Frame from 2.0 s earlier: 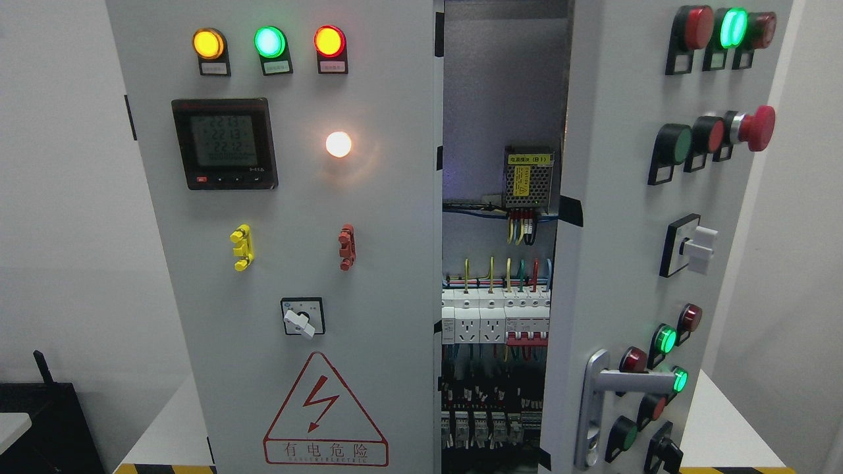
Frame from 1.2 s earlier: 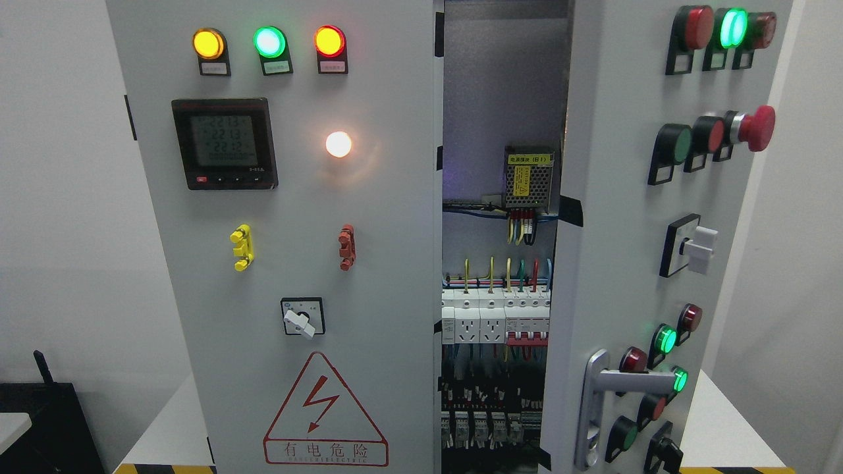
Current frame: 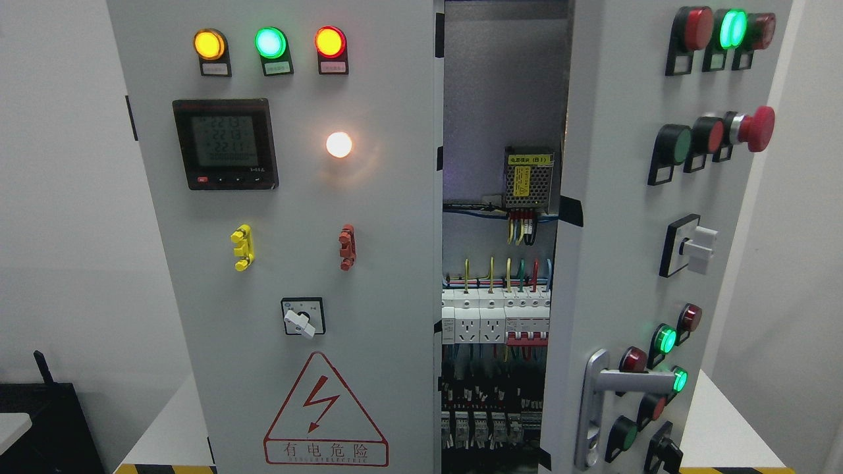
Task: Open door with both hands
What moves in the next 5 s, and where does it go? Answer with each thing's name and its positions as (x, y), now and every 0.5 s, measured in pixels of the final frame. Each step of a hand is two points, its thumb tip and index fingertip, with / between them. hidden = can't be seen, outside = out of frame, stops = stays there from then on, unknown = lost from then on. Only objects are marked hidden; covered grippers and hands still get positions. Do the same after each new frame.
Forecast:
left robot hand: outside outside outside outside (0, 270)/(13, 290) (0, 237)/(77, 263) (11, 262)/(135, 285) (25, 301)/(192, 321) (85, 292)/(242, 325) (145, 283)/(292, 328) (205, 268)/(341, 323)

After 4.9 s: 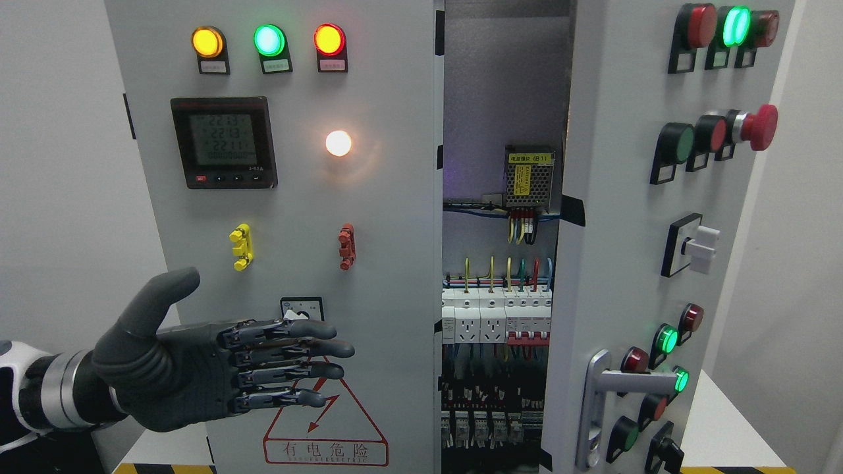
grey cabinet door with handle and push buttons: (655, 226) (655, 226) (655, 226) (655, 226) (655, 226) (678, 229) (702, 231) (746, 236) (769, 249) (774, 261) (777, 266)
left robot hand: (195, 275)/(333, 330) (248, 237)/(377, 292) (309, 198)/(428, 252) (405, 176)/(513, 233) (504, 161)/(599, 221) (549, 168)/(641, 231) (594, 175)/(684, 241) (645, 184)/(736, 256) (709, 192)/(808, 271) (777, 196)/(841, 273) (841, 231)/(842, 302)

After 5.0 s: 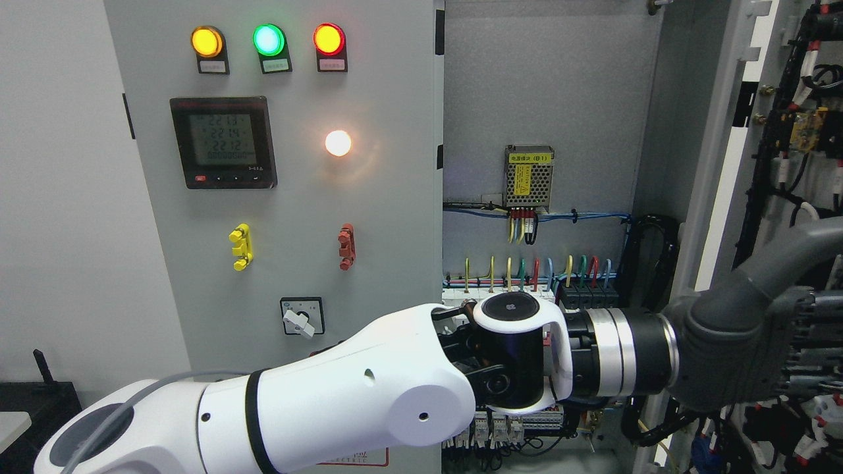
left robot hand: (842, 232)/(842, 303) (842, 261)/(842, 329) (842, 291)/(842, 353) (842, 309)/(842, 366) (756, 325)/(774, 376) (611, 344)/(659, 387) (463, 374)/(535, 408) outside outside outside outside

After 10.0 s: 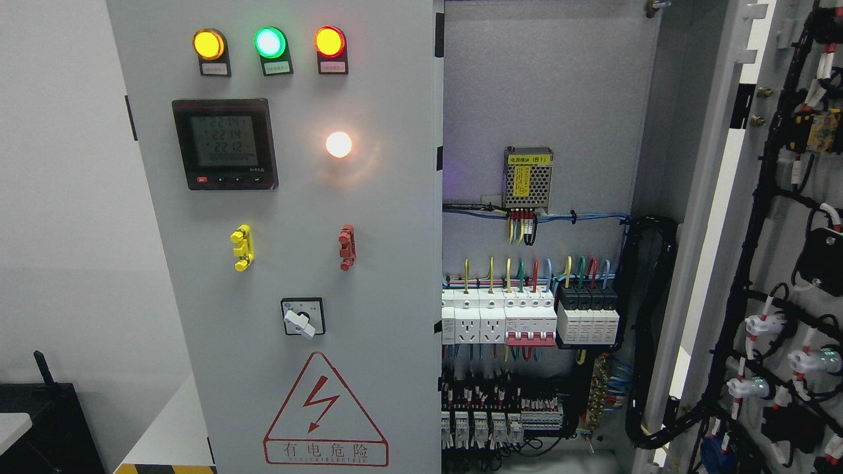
right robot hand: outside outside outside outside outside outside (513, 438)/(494, 406) (503, 405)/(486, 380) (493, 393)/(475, 372) (488, 385)/(470, 367) (484, 379)/(466, 361)

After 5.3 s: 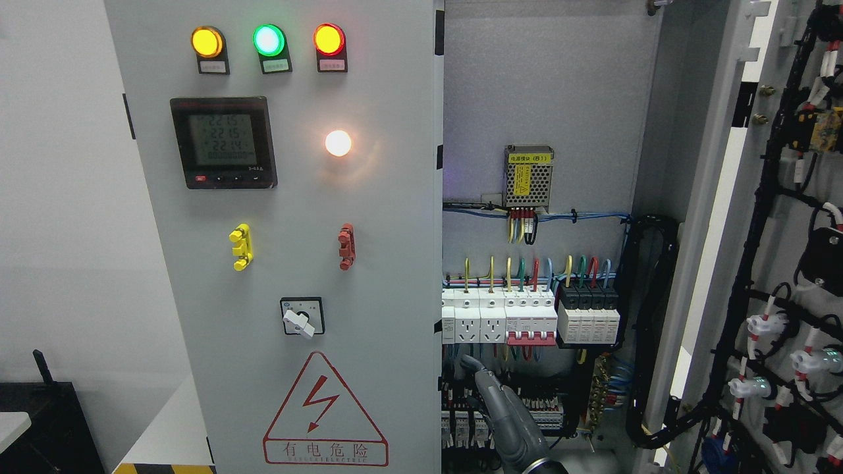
right robot hand: (482, 375)/(464, 358) (477, 371)/(457, 356) (472, 370)/(448, 355) (467, 370)/(443, 355) (464, 368)/(437, 353) (460, 363)/(432, 349) (457, 362)/(429, 349) (457, 362)/(427, 349) (455, 362)/(425, 350) stops

